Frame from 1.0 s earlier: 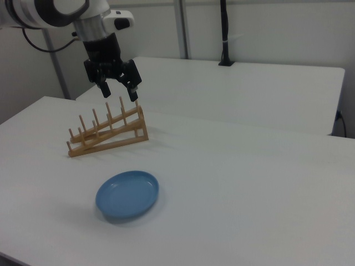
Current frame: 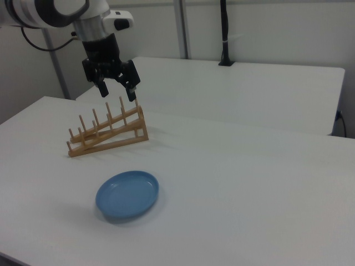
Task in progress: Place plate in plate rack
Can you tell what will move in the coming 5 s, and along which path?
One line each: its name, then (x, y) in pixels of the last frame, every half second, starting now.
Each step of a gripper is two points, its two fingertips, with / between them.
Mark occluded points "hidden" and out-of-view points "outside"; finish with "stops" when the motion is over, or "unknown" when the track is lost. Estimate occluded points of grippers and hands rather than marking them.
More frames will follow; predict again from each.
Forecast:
blue plate: (128, 194) (128, 194) (128, 194) (128, 194) (128, 194) (128, 194) (130, 184) (136, 159) (141, 135) (138, 102) (132, 67)
gripper: (133, 100)/(107, 96) (140, 114)/(109, 115) (148, 151)/(118, 150) (159, 185)/(132, 181) (163, 202)/(141, 195) (162, 203)/(148, 197) (156, 202)/(154, 201) (162, 186)/(160, 185) (166, 139)/(165, 139) (153, 90)/(151, 90) (144, 62)/(143, 62)

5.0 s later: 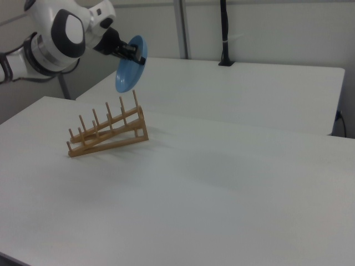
blue plate: (131, 64) (132, 58) (132, 66) (132, 73) (131, 79) (131, 84) (131, 95) stops
gripper: (144, 62)/(143, 62) (139, 58)/(138, 58) (134, 71)/(133, 71) (137, 72)/(136, 72) (133, 75)/(132, 75) (135, 83)/(135, 83) (134, 85)/(131, 85) (135, 83)/(124, 82) (127, 72)/(117, 63) (114, 82)/(107, 71) (101, 95)/(93, 85)

